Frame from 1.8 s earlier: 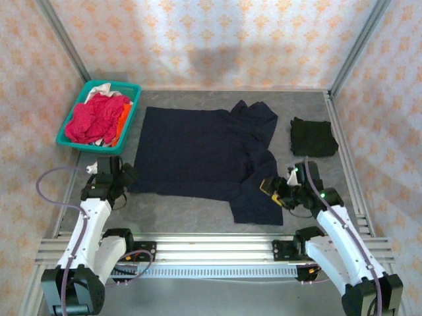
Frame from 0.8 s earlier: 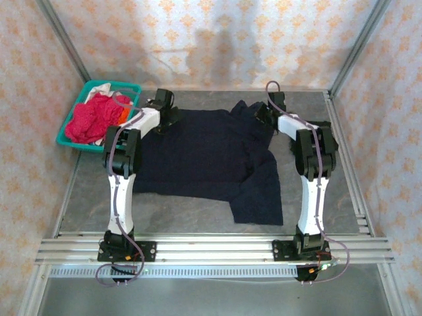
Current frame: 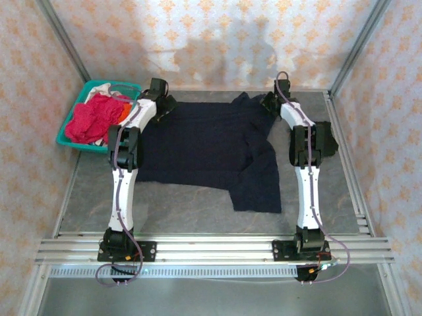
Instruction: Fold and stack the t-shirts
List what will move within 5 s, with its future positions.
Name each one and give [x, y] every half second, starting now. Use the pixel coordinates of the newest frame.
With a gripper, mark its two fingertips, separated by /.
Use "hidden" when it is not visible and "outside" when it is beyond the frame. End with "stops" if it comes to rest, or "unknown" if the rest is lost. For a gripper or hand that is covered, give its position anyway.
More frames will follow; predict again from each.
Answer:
robot's left gripper: [157, 118]/[171, 106] [145, 114]/[163, 103] [117, 159]/[130, 146] [125, 180]/[133, 168] [127, 180]/[133, 169] [132, 180]/[135, 174] [130, 178]/[133, 172] [132, 176]/[132, 176] [129, 178]/[129, 178] [129, 186]/[129, 186] [129, 187]/[129, 187]
robot's right gripper: [264, 102]/[267, 105] [265, 96]/[272, 103] [264, 139]/[274, 145] [256, 158]/[266, 164] [257, 154]/[267, 160] [257, 155]/[267, 161] [257, 155]/[267, 160] [258, 155]/[268, 161] [277, 182]/[286, 187] [277, 206]/[286, 211] [272, 206]/[281, 211]

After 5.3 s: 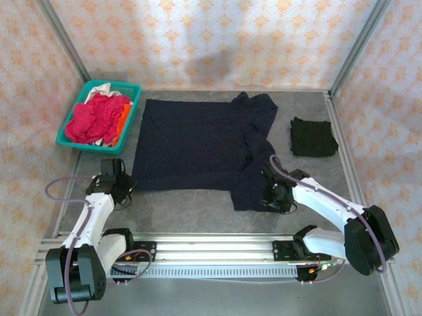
robot's left gripper: [129, 187]/[129, 187] [129, 187]/[129, 187] [127, 187]/[127, 187] [124, 193]/[125, 193] [124, 196]/[124, 196] [122, 195]/[123, 195] [124, 201]/[124, 201] stops
robot's right gripper: [266, 202]/[277, 207] [263, 205]/[273, 208] [269, 200]/[269, 200] [281, 194]/[281, 194] [277, 194]/[277, 194] [274, 201]/[279, 204] [248, 148]/[264, 151] [246, 131]/[256, 133] [259, 135]/[259, 135] [258, 137]/[271, 140] [245, 150]/[254, 150]

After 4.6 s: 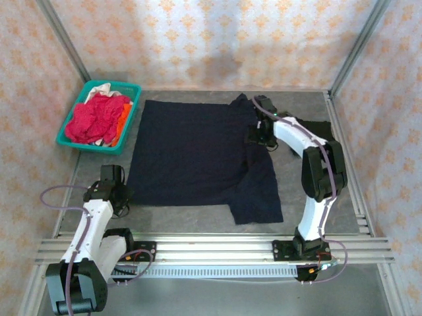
robot's right gripper: [251, 141]/[265, 143] [249, 151]/[255, 151] [275, 148]/[276, 148] [270, 149]/[287, 155] [269, 188]/[286, 194] [251, 132]/[268, 135] [259, 128]/[270, 129] [282, 129]/[282, 129] [257, 127]/[269, 127] [264, 132]/[264, 132] [285, 130]/[286, 130]

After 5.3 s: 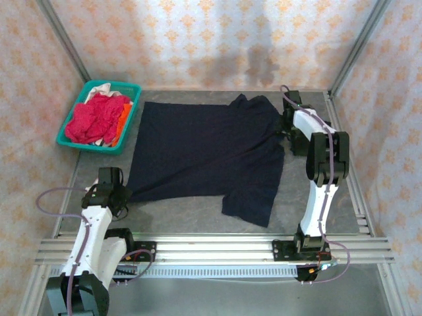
navy t-shirt: [211, 155] [211, 155] [211, 155] [211, 155] [211, 154] [211, 152] [212, 151] [212, 150] [213, 145] [214, 143] [215, 140]
robot's left gripper: [121, 200]/[121, 199] [121, 200]/[121, 200] [121, 199]/[121, 199] [122, 198]/[122, 198] [122, 197]/[122, 197] [122, 197]/[122, 196] [118, 187]/[119, 186] [119, 190]/[119, 189] [122, 184]/[123, 183] [126, 168]/[126, 168] [128, 162]/[128, 162]
robot's right gripper: [280, 129]/[291, 133] [265, 121]/[276, 124] [267, 158]/[280, 162] [256, 209]/[269, 211] [256, 218]/[266, 219] [260, 216]/[260, 216] [279, 191]/[279, 191] [285, 188]/[285, 188] [279, 164]/[279, 164] [276, 144]/[277, 144] [274, 136]/[274, 136]

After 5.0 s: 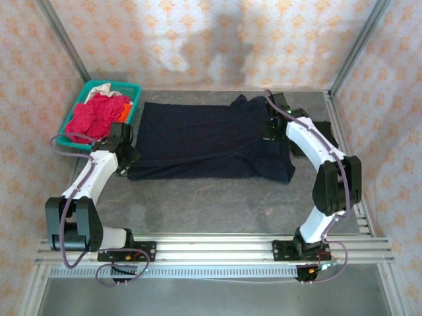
robot's left gripper: [128, 162]/[128, 162] [130, 156]/[130, 156] [132, 150]/[132, 150] [134, 147]/[134, 146] [136, 142]/[136, 141] [138, 139]/[138, 139] [138, 135]/[138, 135] [133, 141]/[149, 131] [133, 143]/[152, 130] [144, 145]/[162, 134] [147, 163]/[165, 152]
robot's right gripper: [274, 136]/[274, 136] [272, 132]/[272, 132] [275, 129]/[275, 129] [273, 128]/[274, 128] [272, 130]/[272, 130] [273, 129]/[273, 129] [274, 127]/[274, 127] [271, 124]/[271, 124] [268, 119]/[268, 119] [263, 117]/[270, 119] [282, 141]/[295, 146]

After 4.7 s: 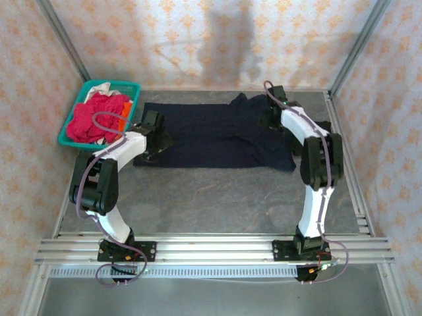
navy t-shirt: [215, 135] [215, 135] [214, 135] [214, 134] [213, 134] [212, 138] [211, 149] [211, 156] stops
robot's left gripper: [147, 154]/[166, 143] [148, 164]/[165, 153] [144, 163]/[161, 150] [143, 164]/[159, 151] [147, 148]/[162, 138] [150, 155]/[164, 147] [145, 174]/[158, 164] [136, 178]/[152, 167] [132, 128]/[149, 120] [138, 125]/[150, 120] [141, 129]/[151, 125]
robot's right gripper: [264, 123]/[278, 126] [283, 157]/[293, 161] [290, 152]/[291, 152] [285, 152]/[293, 155] [273, 142]/[286, 146] [267, 149]/[278, 153] [271, 165]/[281, 170] [274, 166]/[284, 171] [252, 135]/[264, 139] [253, 146]/[265, 150] [253, 147]/[265, 151]

